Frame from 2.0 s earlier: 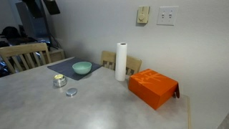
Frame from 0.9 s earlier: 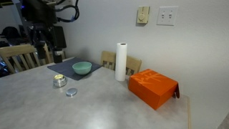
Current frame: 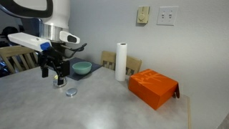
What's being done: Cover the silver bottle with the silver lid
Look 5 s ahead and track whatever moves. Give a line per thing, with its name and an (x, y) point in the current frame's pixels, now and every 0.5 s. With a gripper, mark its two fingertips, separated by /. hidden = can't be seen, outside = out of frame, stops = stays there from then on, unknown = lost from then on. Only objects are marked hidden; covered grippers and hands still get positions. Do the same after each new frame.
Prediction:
silver lid: (72, 92) (72, 92) (72, 92) (72, 92) (72, 92) (72, 92) (72, 92) (72, 92) (71, 89) (67, 82) (64, 74)
gripper: (61, 84)/(46, 77) (70, 83)/(56, 77) (73, 95)/(61, 90) (72, 95)/(60, 91) (71, 98)/(58, 95) (77, 92)/(65, 89) (75, 93)/(63, 90) (77, 94)/(65, 92) (77, 94)/(68, 93) (77, 90)/(68, 91) (72, 74)/(64, 77)

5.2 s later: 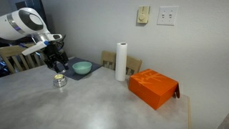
silver lid: (62, 71) (53, 68) (52, 74) (49, 77) (51, 76) (54, 75) (56, 75) (57, 76) (58, 75) stops
gripper: (67, 70)/(59, 72) (59, 67)/(50, 69) (58, 74)/(48, 75) (55, 78)/(44, 79) (57, 76)/(46, 78) (60, 75)/(50, 76) (63, 75)/(52, 76) (64, 76)/(53, 78) (65, 74)/(54, 76) (66, 74)/(55, 76) (66, 76)/(55, 77)

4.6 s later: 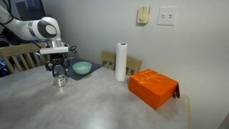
silver lid: (60, 75) (60, 76) (59, 76) (56, 75) (54, 75) (53, 75) (53, 75) (51, 75) (50, 75) (48, 76) (45, 77)
silver bottle: (60, 81) (60, 81) (59, 80) (57, 80) (55, 80) (54, 79) (53, 79) (52, 79) (51, 80) (49, 81) (46, 82)
gripper: (66, 74)/(55, 76) (66, 76)/(55, 78) (65, 76)/(54, 77) (62, 75)/(52, 77) (60, 75)/(50, 76) (59, 74)/(49, 76) (59, 74)/(48, 76) (57, 74)/(47, 76) (56, 74)/(45, 76) (54, 75)/(43, 77) (52, 77)/(40, 78)

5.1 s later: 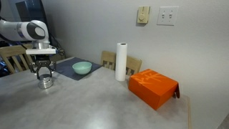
silver lid: (45, 77) (41, 78) (50, 77) (60, 76) (53, 78) (48, 74) (51, 73) (49, 75) (49, 79) stops
silver bottle: (45, 82) (42, 84) (52, 83) (62, 83) (55, 85) stops
gripper: (51, 77)/(40, 78) (47, 78)/(35, 80) (55, 76)/(44, 79) (68, 75)/(58, 79) (59, 77)/(49, 80) (54, 73)/(43, 77) (57, 73)/(46, 76) (56, 75)/(45, 78) (55, 78)/(43, 80) stops

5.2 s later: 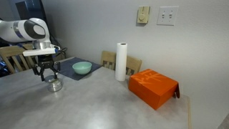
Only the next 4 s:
silver lid: (49, 79) (52, 77) (54, 77) (54, 79) (52, 78) (53, 78) (53, 79) (53, 81) (53, 82)
gripper: (56, 78)/(44, 81) (59, 76)/(47, 78) (61, 76)/(50, 78) (61, 80)/(49, 82) (59, 77)/(47, 79) (59, 77)/(48, 79) (59, 78)/(48, 80) (59, 81)/(47, 83) (60, 81)/(46, 83)

